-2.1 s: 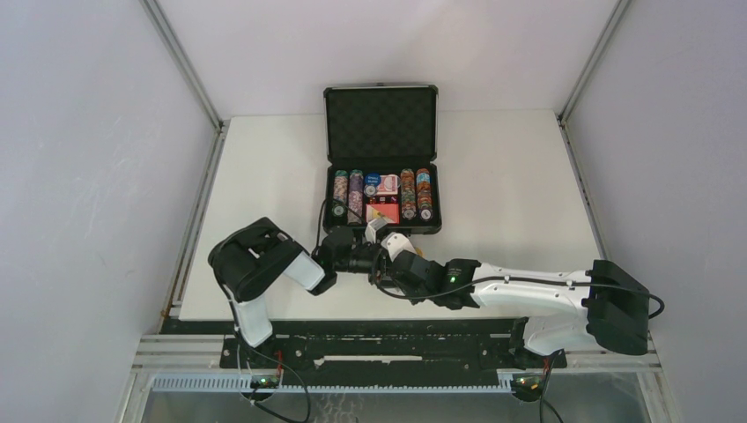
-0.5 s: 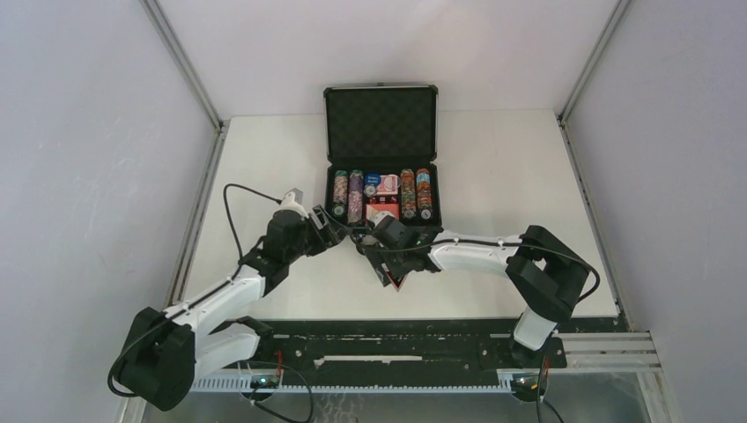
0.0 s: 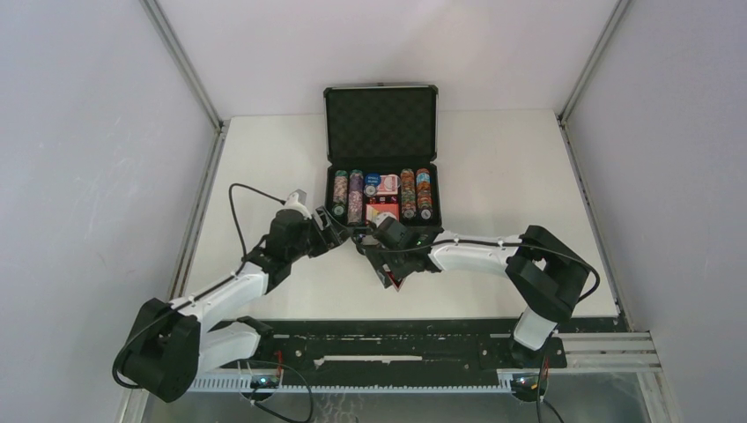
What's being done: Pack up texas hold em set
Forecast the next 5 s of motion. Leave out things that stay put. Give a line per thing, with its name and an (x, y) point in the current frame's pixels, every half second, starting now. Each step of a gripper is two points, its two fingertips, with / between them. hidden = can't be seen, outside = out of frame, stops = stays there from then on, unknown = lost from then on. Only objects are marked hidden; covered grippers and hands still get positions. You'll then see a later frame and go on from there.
black triangular all-in marker: (397, 279) (397, 279) (397, 282) (398, 282) hidden hidden hidden hidden (383, 209) stops
robot's right gripper: (384, 280)/(407, 264) (388, 281)/(408, 267) (390, 280)/(406, 270) (390, 283)/(410, 271) (391, 286)/(409, 276) (391, 282)/(409, 271) (388, 243)/(407, 235) (376, 209)/(394, 200) (377, 209)/(401, 198) (405, 250)/(430, 238) (402, 261)/(424, 250)

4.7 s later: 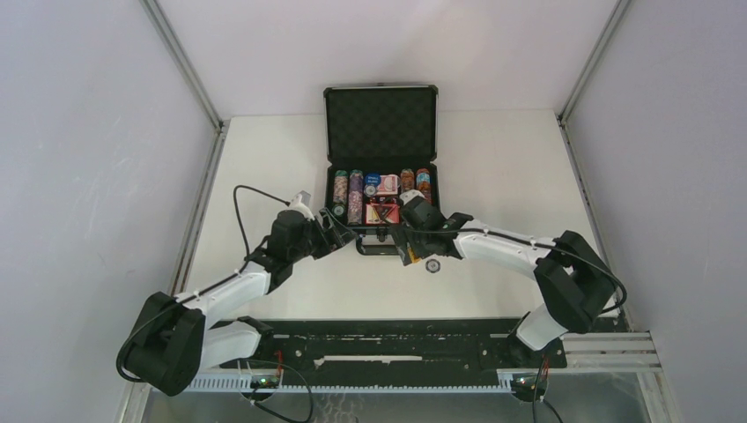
yellow round blind button: (413, 254) (413, 254) (413, 254) (414, 255) (394, 266) (360, 284) (356, 286) (356, 286) hidden (358, 285) (358, 285)
robot's left gripper: (338, 242)/(355, 234) (338, 242)/(355, 234) (338, 242)/(355, 234) (338, 242)/(355, 234) (338, 242)/(355, 234) (338, 242)/(355, 234) (313, 243)/(330, 230) (306, 250)/(321, 233) stops
robot's right gripper: (405, 257)/(430, 244) (402, 260)/(422, 250) (404, 257)/(418, 250) (406, 258)/(419, 252) (408, 257)/(420, 252) (400, 266)/(420, 256) (353, 280)/(375, 261) (348, 293)/(370, 274) (349, 295)/(366, 278) stops

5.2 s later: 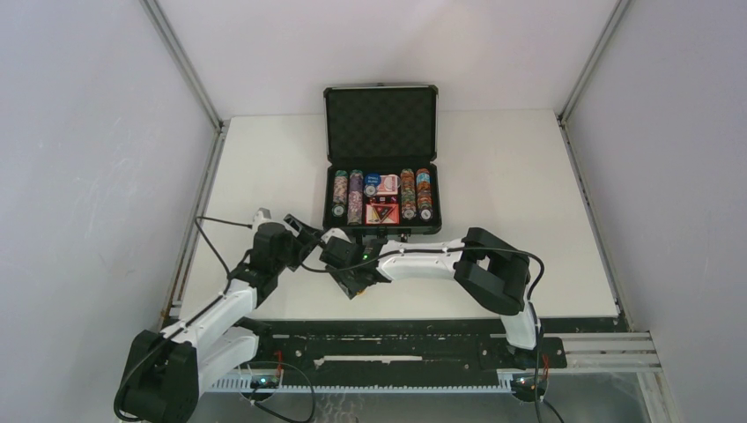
yellow round blind button: (358, 285) (361, 280) (367, 266) (377, 237) (383, 212) stops
robot's left gripper: (308, 249)/(322, 232) (309, 249)/(323, 232) (310, 250)/(324, 233) (313, 250)/(327, 233) (314, 251)/(328, 234) (315, 251)/(329, 235) (318, 250)/(335, 236) (335, 257)/(356, 251) (330, 258)/(351, 252) stops
robot's right gripper: (351, 290)/(362, 280) (354, 288)/(365, 278) (359, 266)/(371, 257) (371, 238)/(384, 230) (376, 206)/(390, 199) (370, 206)/(389, 194) (410, 221)/(428, 215) (431, 259)/(431, 259) (423, 265)/(423, 265) (406, 300)/(406, 300) (399, 311)/(399, 311)

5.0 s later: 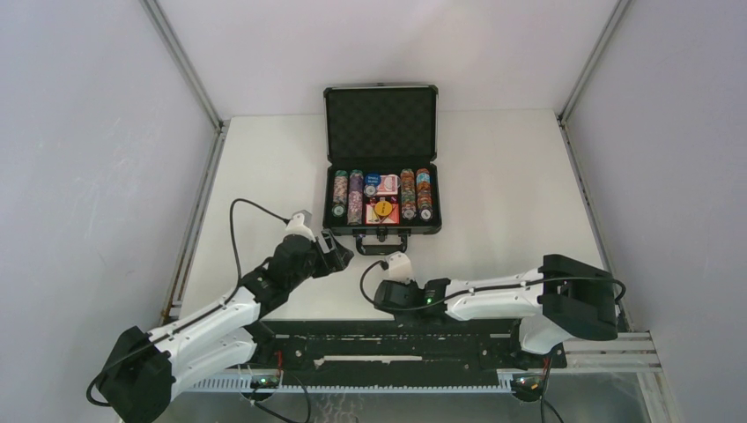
robot's right gripper: (399, 311)/(399, 311) (401, 314)/(401, 314) (411, 294)/(411, 294) (411, 298)/(411, 298) (407, 305)/(407, 305) (396, 296)/(417, 286) (392, 321)/(413, 304) (394, 320)/(411, 306) (393, 322)/(408, 309) stops

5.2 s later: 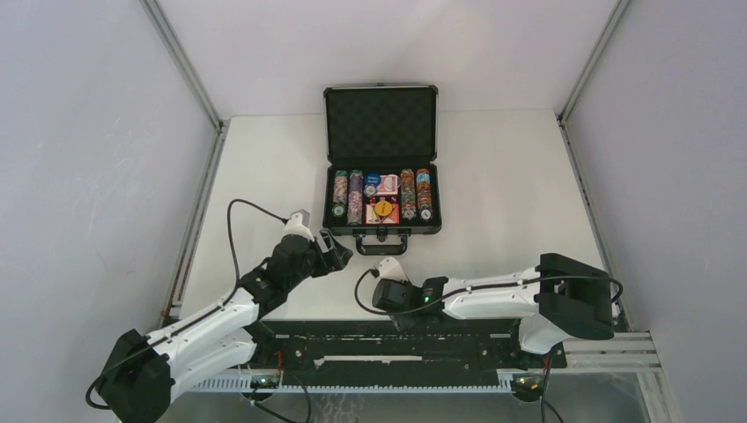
robot's left gripper: (327, 257)/(349, 251) (330, 259)/(352, 254) (360, 271)/(377, 269) (376, 273)/(390, 269) (383, 267)/(395, 263) (390, 270)/(399, 264) (396, 270)/(404, 265) (400, 274)/(407, 268) (404, 277)/(410, 272) stops
robot's right gripper: (397, 316)/(407, 308) (405, 304)/(415, 297) (406, 287)/(417, 280) stops

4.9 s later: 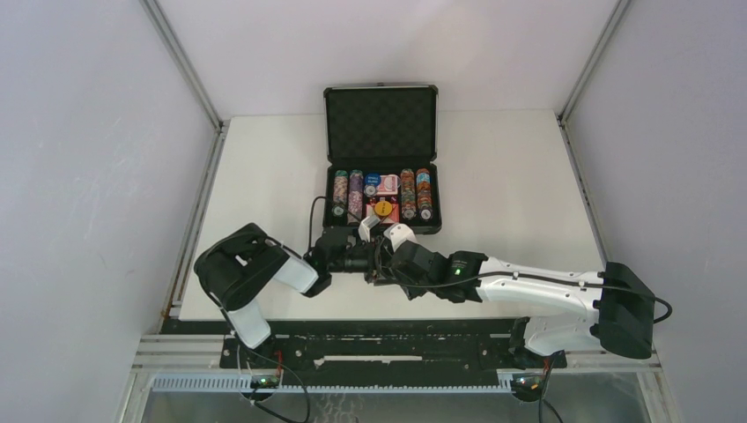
black and white poker chip: hidden hidden (402, 262) (392, 199) (403, 204) (408, 210) (409, 211) hidden (409, 215) stops
robot's left gripper: (408, 279)/(412, 276) (412, 281)/(412, 281) (399, 262)/(399, 262) (396, 196)/(396, 196) (414, 203)/(414, 203) (412, 210)/(412, 210) (413, 212)/(413, 212) (412, 210)/(413, 216) (412, 194)/(415, 200) (402, 181)/(406, 187) (313, 169)/(321, 168)
robot's right gripper: (404, 283)/(414, 275) (405, 284)/(412, 277) (420, 254)/(440, 244) (432, 235)/(452, 228) (435, 236)/(455, 228) (435, 236)/(454, 228) (434, 236)/(454, 228) (435, 236)/(454, 228) (433, 236)/(453, 229) (436, 210)/(453, 207) (417, 141)/(438, 141)

